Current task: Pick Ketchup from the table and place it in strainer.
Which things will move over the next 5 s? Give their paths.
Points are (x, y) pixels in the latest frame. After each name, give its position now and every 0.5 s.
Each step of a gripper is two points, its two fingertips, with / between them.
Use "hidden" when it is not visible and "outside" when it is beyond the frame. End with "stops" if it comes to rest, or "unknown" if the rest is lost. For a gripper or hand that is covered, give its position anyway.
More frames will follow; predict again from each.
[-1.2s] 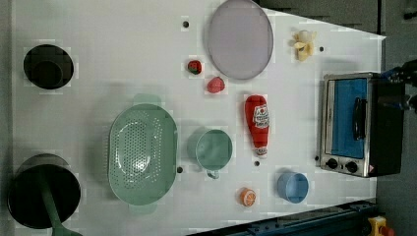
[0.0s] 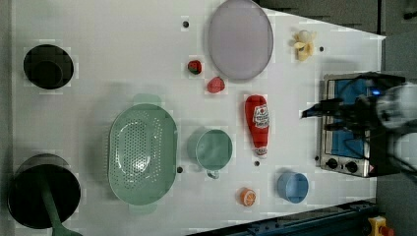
red ketchup bottle: (258, 124) (258, 124) (258, 124) (257, 124) (272, 117) (291, 108) (289, 106) (215, 142) (163, 154) (147, 153) (144, 154)
black robot gripper: (303, 112)/(300, 118) (281, 118)/(288, 121) (259, 124)/(275, 124) (247, 127)/(267, 126) (260, 120)/(280, 120) (276, 111)/(297, 112) (269, 110)/(295, 114) (196, 146)/(221, 148) (149, 158)/(170, 159) (156, 147)/(178, 149) (257, 120)/(278, 137)

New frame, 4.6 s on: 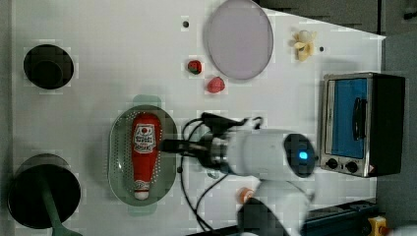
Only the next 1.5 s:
black robot gripper: (158, 145)/(180, 147) (271, 117)/(291, 136) (371, 96)/(387, 128) outside

